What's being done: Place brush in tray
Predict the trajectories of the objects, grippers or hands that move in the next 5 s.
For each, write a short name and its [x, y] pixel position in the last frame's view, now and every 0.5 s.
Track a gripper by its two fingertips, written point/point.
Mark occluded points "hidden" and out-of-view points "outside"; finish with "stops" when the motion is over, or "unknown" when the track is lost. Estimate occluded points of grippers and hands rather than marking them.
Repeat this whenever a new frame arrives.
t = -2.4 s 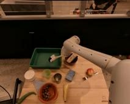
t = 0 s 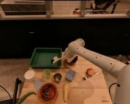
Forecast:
white dish brush with black bristles: [62, 59] [57, 58] [53, 57] [51, 56] [48, 57] [46, 57] [45, 57] [45, 58] [46, 59] [46, 59] [46, 60]
robot's right gripper: [64, 57]/[64, 56] [60, 56]/[60, 55] [55, 55]/[55, 55] [53, 55]/[53, 55] [51, 56]/[51, 55] [48, 56]/[48, 55] [47, 56]/[47, 56] [47, 57]/[47, 56] [48, 58]/[48, 57] [48, 61]/[47, 56] [50, 64]/[47, 53]

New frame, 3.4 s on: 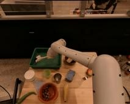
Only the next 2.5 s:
white dish brush with black bristles: [45, 58] [45, 59] [46, 59] [46, 60] [47, 62] [48, 63]
robot's right gripper: [47, 57]/[47, 56] [48, 58]/[48, 57] [48, 60]/[47, 57] [49, 63]/[47, 54] [50, 64]/[47, 53] [51, 63]/[48, 52]

